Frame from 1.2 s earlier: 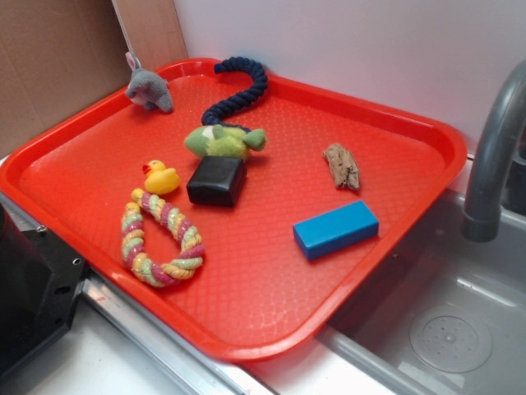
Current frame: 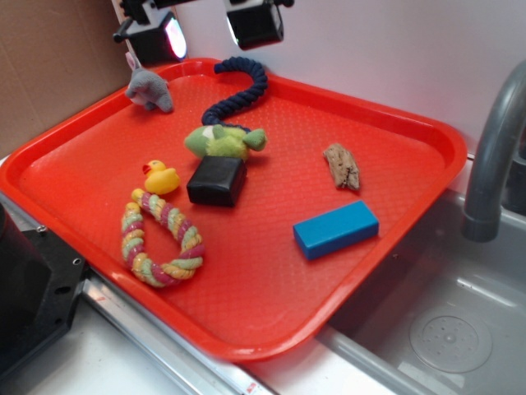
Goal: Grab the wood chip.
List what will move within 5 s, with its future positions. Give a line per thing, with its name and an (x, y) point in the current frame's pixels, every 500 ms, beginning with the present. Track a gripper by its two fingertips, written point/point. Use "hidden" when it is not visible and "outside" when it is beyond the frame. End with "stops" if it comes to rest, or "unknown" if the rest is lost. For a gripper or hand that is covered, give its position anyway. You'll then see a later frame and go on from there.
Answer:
brown wood chip: (342, 166) (342, 166) (342, 166) (342, 166) (339, 156) (337, 147) stops
robot's right gripper: (191, 47)/(267, 28) (218, 92)/(293, 79) (319, 157)/(389, 143) (330, 173)/(398, 162) (373, 157)/(410, 157) (294, 92)/(316, 91) (205, 31)/(223, 25) (294, 66)/(332, 66) (317, 105)/(377, 117) (312, 140)/(369, 155) (323, 144)/(353, 152)

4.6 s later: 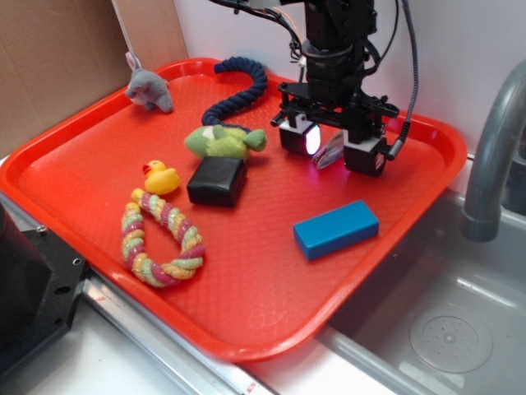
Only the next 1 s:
brown wood chip: (338, 147) (316, 133) (212, 59)
robot's right gripper: (316, 141)/(368, 154) (319, 143)/(349, 151) (209, 48)/(234, 53)

